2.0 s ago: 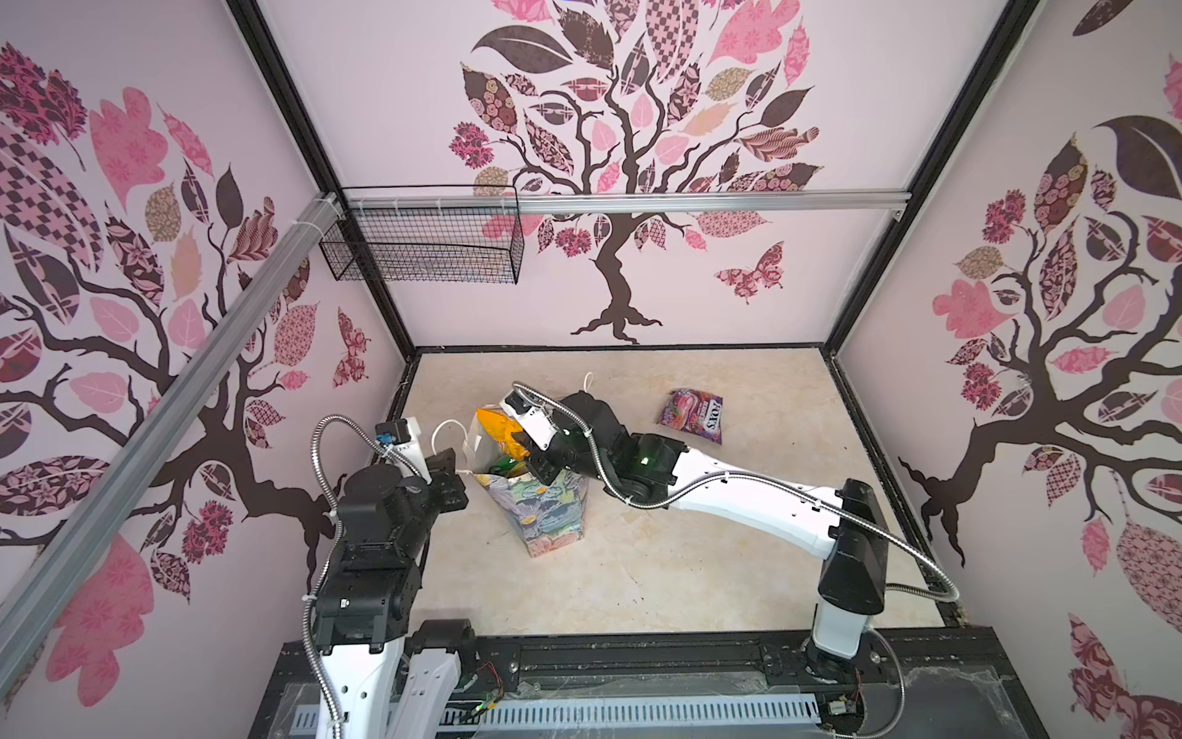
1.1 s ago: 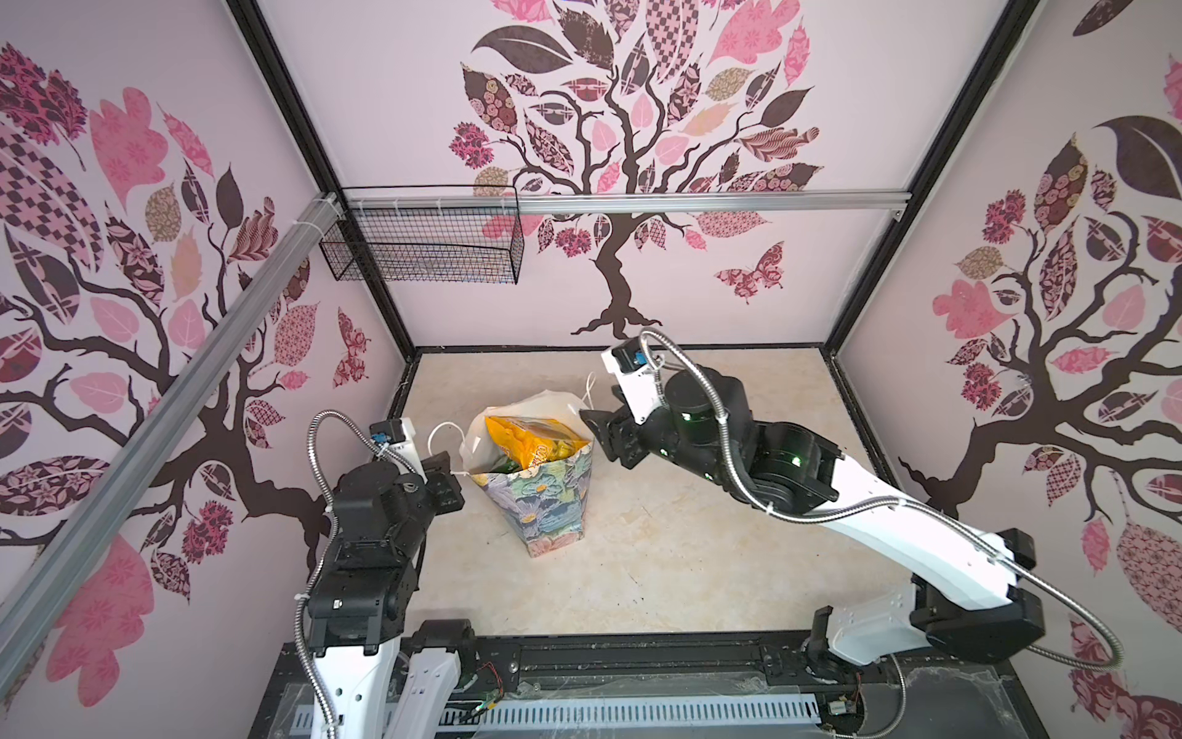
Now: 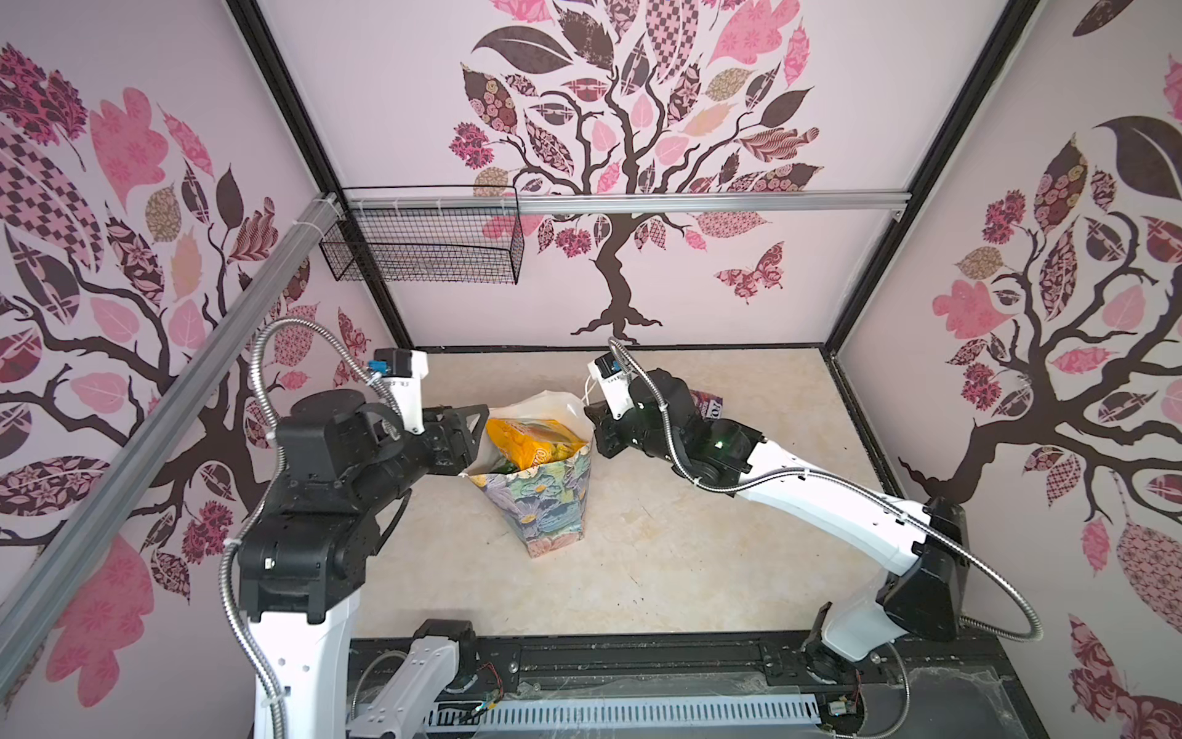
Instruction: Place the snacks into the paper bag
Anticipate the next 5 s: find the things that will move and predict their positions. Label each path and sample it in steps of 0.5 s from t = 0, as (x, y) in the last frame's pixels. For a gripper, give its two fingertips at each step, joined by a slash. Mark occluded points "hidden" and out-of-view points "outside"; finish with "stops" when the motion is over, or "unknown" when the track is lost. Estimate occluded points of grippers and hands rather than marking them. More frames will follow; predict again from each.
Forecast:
left gripper: (488, 406)/(476, 453) (541, 416)/(527, 440) (549, 445)/(531, 460) (549, 458)/(531, 472) (539, 447)/(524, 467) (494, 400)/(493, 444) (445, 453)/(457, 486) (454, 439)/(466, 472) (465, 431)/(471, 467) stops
right gripper: (585, 410)/(595, 434) (587, 417)/(595, 429) (599, 424)/(603, 430) (599, 428)/(603, 433) (595, 430)/(602, 438) (593, 428)/(606, 445) (650, 443)/(667, 472) (693, 449)/(702, 476) (689, 418)/(693, 442) (673, 370)/(675, 392) (665, 372)/(665, 394)

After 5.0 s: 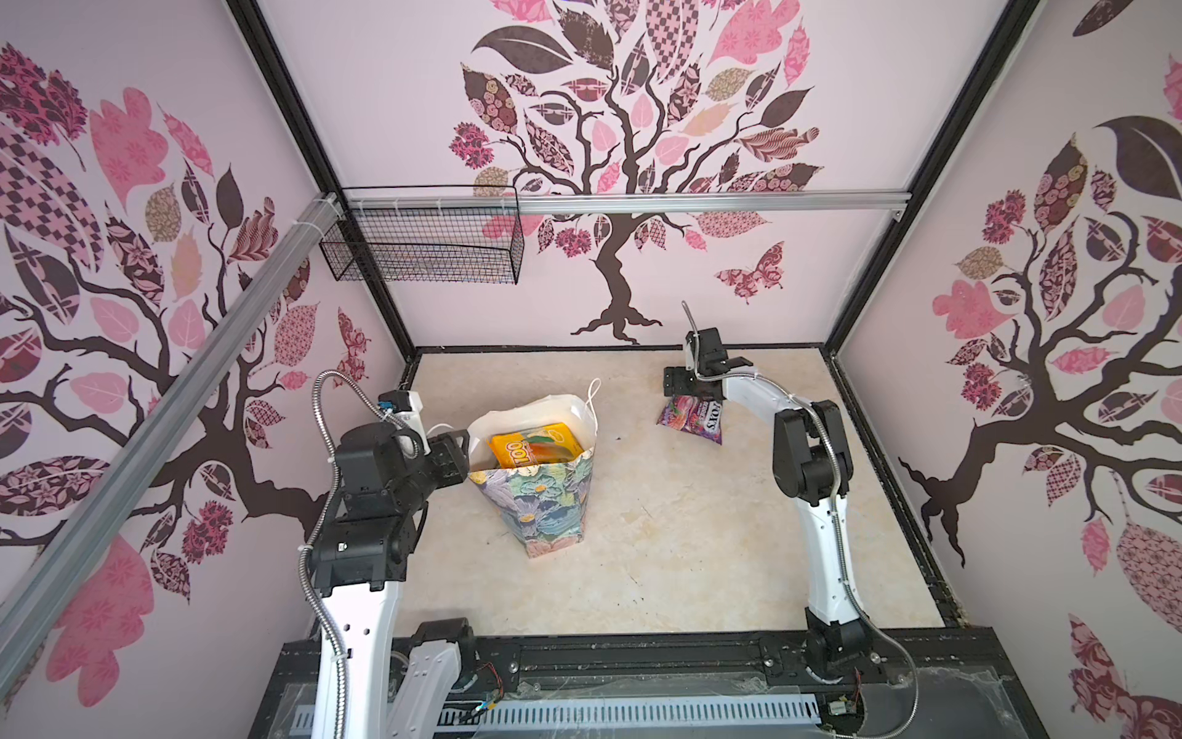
purple Fox's candy packet: (691, 416) (689, 421) (690, 465) (685, 506) (683, 504) (682, 504) (681, 503) (680, 502) (678, 501) (679, 495) (683, 481)
right gripper: (665, 371)/(665, 394) (665, 384)/(665, 405) (674, 422)/(669, 442) (684, 470)/(678, 490) (702, 505)/(699, 531) (694, 520)/(694, 546) (689, 518)/(689, 543) (685, 514)/(686, 535) (688, 515)/(689, 531) (690, 508)/(692, 521) (694, 490)/(696, 501)

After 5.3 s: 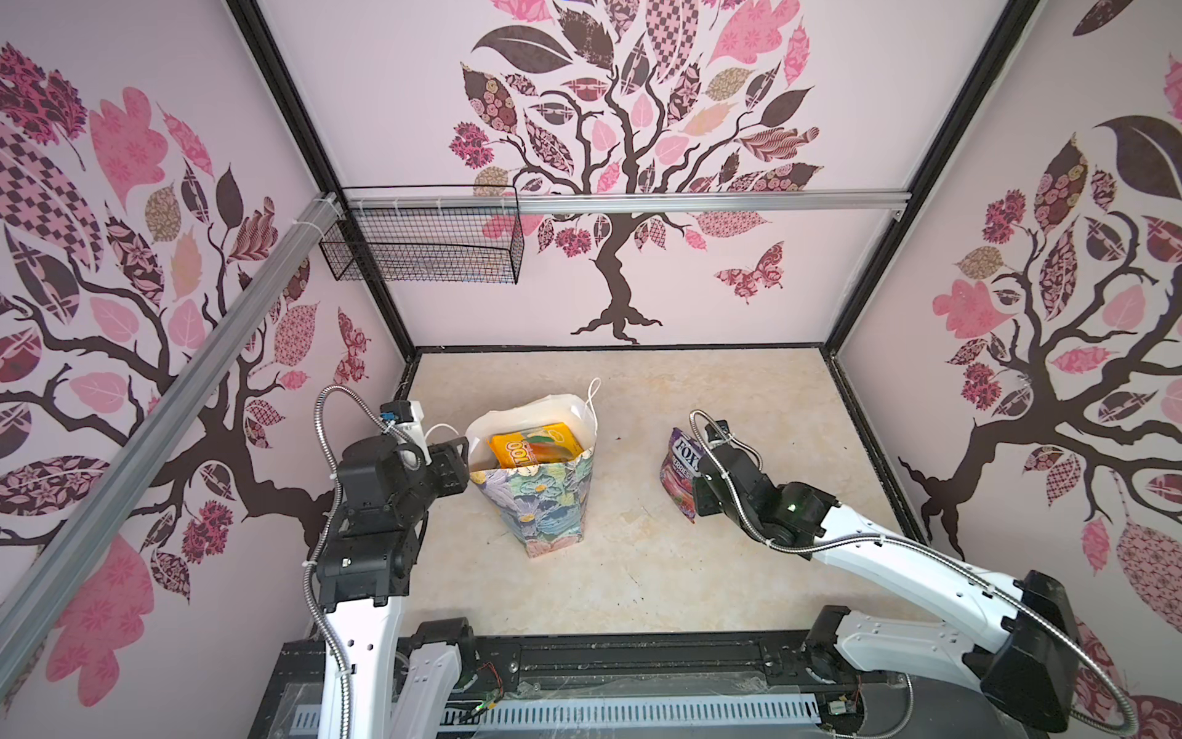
purple Fox's candy packet: (685, 473) (669, 451) (658, 434) (627, 401) (589, 370) (562, 379) (544, 396) (533, 412) (531, 427) (529, 442) (533, 445)
right gripper: (696, 479)/(698, 490) (691, 456)/(693, 466) (685, 436)/(689, 443) (661, 399)/(661, 406) (628, 362)/(626, 371) (595, 364)/(594, 374) (569, 376)/(570, 384) (550, 391)/(553, 400) (538, 412)/(547, 427) (527, 434)/(541, 453) (542, 433)/(557, 454)

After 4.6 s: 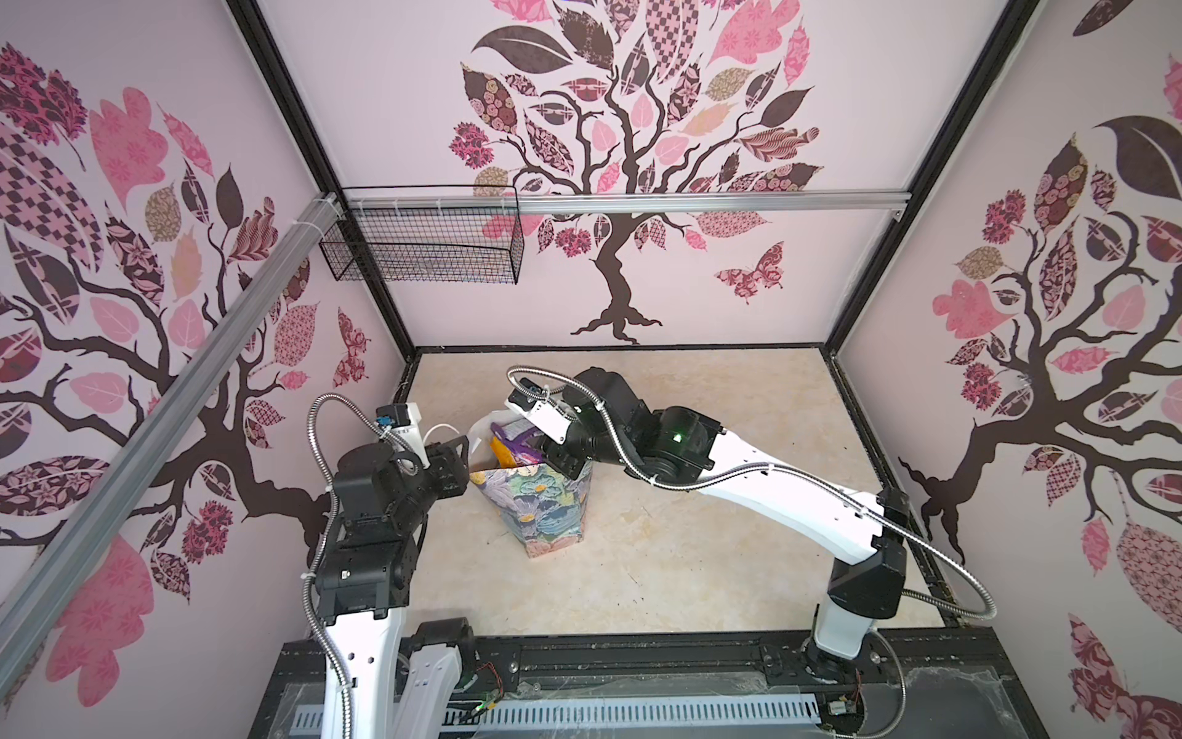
floral paper bag: (534, 475) (535, 473) (535, 472) (536, 471) (536, 471) (537, 471) (542, 468) (557, 462) (600, 456) (615, 456) (616, 456)
yellow snack packet: (524, 460) (525, 460) (526, 460) (526, 460) (527, 462) (528, 464) hidden (547, 446) (590, 440) (606, 442) (606, 442)
purple Fox's candy packet: (528, 445) (534, 444) (539, 444) (541, 444) (543, 446) (546, 447) (552, 444) (570, 437) (612, 432) (626, 432) (627, 432)
left gripper: (465, 442)/(471, 473) (481, 429)/(481, 465) (496, 417)/(491, 458) (517, 410)/(510, 447) (539, 414)/(535, 447) (543, 433)/(535, 456) (542, 427)/(530, 447) (551, 350)/(550, 384) (512, 336)/(515, 376) (476, 373)/(488, 410) (459, 425)/(481, 433)
right gripper: (524, 438)/(539, 458) (547, 432)/(562, 453) (569, 426)/(584, 447) (578, 424)/(591, 443) (584, 412)/(593, 431) (585, 410)/(594, 426) (595, 407)/(602, 419) (626, 402)/(632, 413) (663, 406)/(670, 419) (663, 401)/(678, 434) (718, 430)/(720, 468)

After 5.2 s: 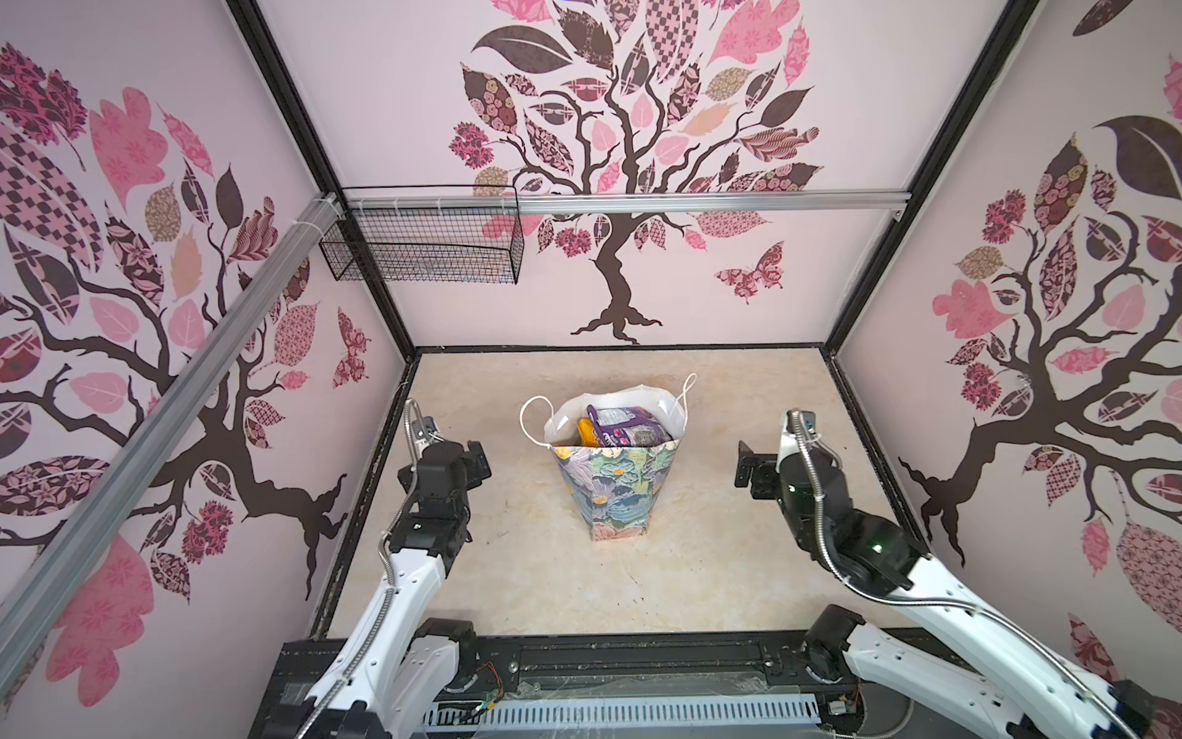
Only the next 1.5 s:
right gripper: (741, 442)/(737, 482) (773, 458)/(762, 487) (766, 445)/(754, 478) (763, 436)/(750, 469)

